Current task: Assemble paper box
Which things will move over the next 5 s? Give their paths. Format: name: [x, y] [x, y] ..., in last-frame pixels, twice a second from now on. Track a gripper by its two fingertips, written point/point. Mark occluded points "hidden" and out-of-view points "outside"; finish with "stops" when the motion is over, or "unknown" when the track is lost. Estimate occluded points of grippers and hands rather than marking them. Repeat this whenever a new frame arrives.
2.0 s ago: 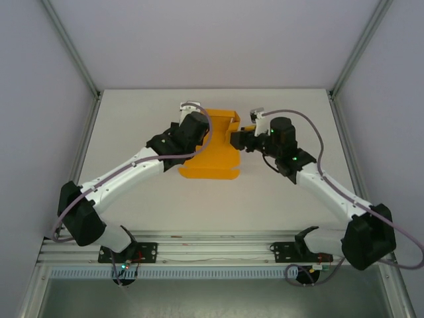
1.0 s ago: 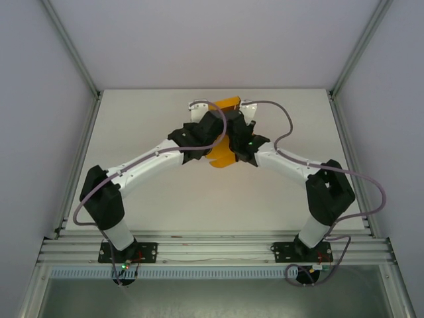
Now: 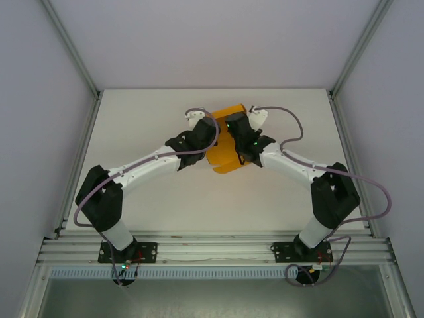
orange paper box: [229, 139] [225, 138] [223, 142] [225, 145] [227, 143] [229, 148] [227, 151] [224, 153] [223, 156] [226, 163] [229, 170]
robot's left gripper: [205, 130]/[206, 129] [199, 128]/[200, 128] [198, 128]/[199, 128] [200, 134]/[201, 134] [202, 132]/[204, 133] [191, 129]/[216, 133] [190, 125]/[211, 126] [216, 127]/[221, 127] [216, 120]/[220, 119] [204, 123]/[222, 121] [167, 132]/[189, 128]
robot's right gripper: [242, 120]/[243, 120] [224, 118]/[241, 116] [232, 134]/[248, 126] [230, 132]/[239, 126] [235, 126]/[235, 125] [231, 130]/[232, 130] [222, 139]/[222, 139] [218, 140]/[219, 140] [220, 131]/[220, 131] [225, 132]/[225, 132] [229, 156]/[229, 156]

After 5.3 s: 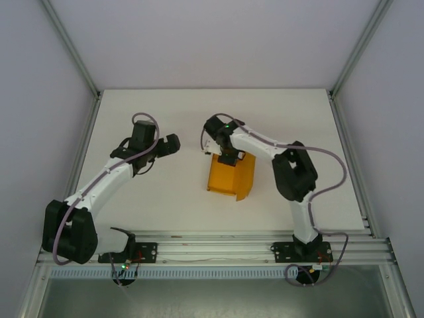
orange paper box: [231, 174] [229, 162] [230, 159] [230, 160] [230, 160] [226, 159] [219, 160] [216, 165] [215, 169] stops
robot's left gripper: [155, 147]/[177, 141] [154, 148]/[175, 142] [154, 149]/[175, 142] [153, 145]/[174, 138] [157, 147]/[178, 142] [160, 145]/[181, 142] [170, 141]/[189, 145] [170, 139]/[189, 145] [167, 148]/[186, 151] [159, 153]/[179, 150] [161, 159]/[181, 155]
robot's right gripper: [227, 158]/[227, 158] [227, 152]/[227, 152] [226, 152]/[225, 145] [220, 142]/[227, 118] [233, 156]/[252, 147] [237, 148]/[238, 148] [222, 148]/[222, 147] [219, 145]/[219, 141] [223, 154]/[226, 129] [242, 162]/[261, 159] [227, 174]/[236, 173]

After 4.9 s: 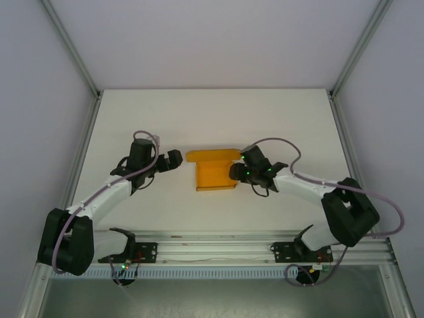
orange paper box: [215, 169] [213, 167] [215, 160] [215, 157] [216, 158] [216, 159] [216, 159] [216, 159] [215, 156] [214, 144] [215, 142]
robot's left gripper: [161, 160]/[181, 156] [162, 159]/[181, 155] [162, 160]/[181, 155] [160, 161]/[180, 157] [160, 160]/[180, 156] [162, 154]/[182, 152] [183, 146]/[200, 158] [196, 142]/[201, 148] [198, 142]/[198, 142] [198, 129]/[199, 129] [203, 129]/[204, 128]
robot's right gripper: [229, 174]/[240, 173] [227, 177]/[231, 176] [227, 173]/[228, 173] [229, 171]/[230, 170] [220, 165]/[234, 161] [226, 164]/[243, 159] [235, 153]/[250, 135] [229, 146]/[232, 137] [231, 140]/[231, 140] [226, 132]/[226, 132] [226, 130]/[227, 130]

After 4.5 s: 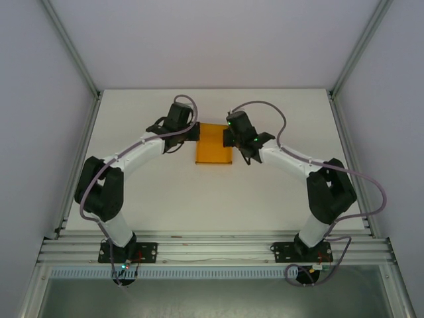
orange paper box: [214, 144] [215, 142] [214, 144] [211, 147] [209, 150] [209, 149] [211, 151] [213, 151] [214, 150] [213, 147] [213, 144]
robot's left gripper: [199, 129]/[199, 129] [203, 129]/[204, 128] [204, 135]/[205, 135] [199, 148]/[209, 148] [181, 141]/[203, 140] [187, 144]/[203, 141] [192, 146]/[204, 143] [199, 145]/[205, 143] [198, 146]/[201, 145] [196, 146]/[197, 145] [195, 145]/[197, 143]
robot's right gripper: [226, 132]/[226, 132] [226, 130]/[227, 130] [227, 141]/[228, 141] [226, 147]/[226, 147] [223, 151]/[223, 151] [222, 155]/[222, 155] [225, 174]/[238, 165] [234, 156]/[255, 153] [228, 146]/[244, 152] [217, 142]/[229, 148] [221, 136]/[224, 140]

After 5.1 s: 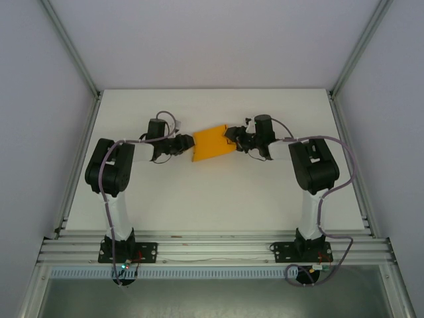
orange paper box: [213, 143] [217, 142] [220, 147] [222, 153] [222, 158] [221, 164] [221, 169] [221, 170] [221, 166] [222, 160] [221, 160]
robot's left gripper: [194, 145]/[198, 143] [203, 123]/[213, 141] [212, 144]/[211, 169] [209, 138]/[210, 159] [210, 143]/[211, 155] [209, 154]/[209, 164] [210, 165]/[209, 174] [210, 165]/[209, 173] [210, 162]/[209, 171] [212, 157]/[213, 166] [212, 155]/[213, 165]
robot's right gripper: [221, 136]/[224, 140] [226, 134]/[230, 140] [232, 140]/[236, 148] [234, 144]/[237, 152] [232, 140]/[237, 153] [248, 128]/[265, 139] [245, 145]/[262, 132] [237, 159]/[244, 151] [238, 156]/[241, 153] [239, 148]/[239, 148] [238, 149]/[238, 149]

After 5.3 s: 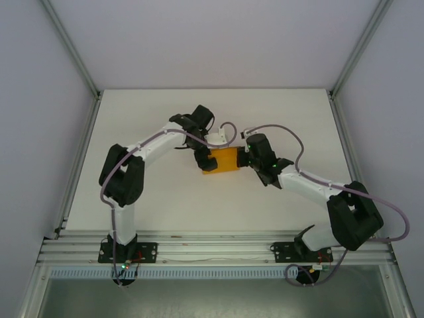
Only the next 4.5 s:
robot's left gripper: [211, 146]/[215, 166] [192, 147]/[202, 158] [200, 150]/[202, 152] [202, 147]/[203, 148] [203, 151]/[203, 151] [204, 160]/[205, 161] [207, 159]/[207, 159] [207, 158]/[207, 159] [195, 154]/[216, 159] [196, 157]/[209, 157]
robot's right gripper: [236, 149]/[237, 149] [235, 149]/[236, 149] [235, 150]/[235, 150] [236, 152]/[236, 152] [236, 153]/[236, 153] [237, 156]/[237, 156] [230, 159]/[245, 153] [236, 148]/[250, 146] [237, 150]/[248, 150] [238, 151]/[247, 151]

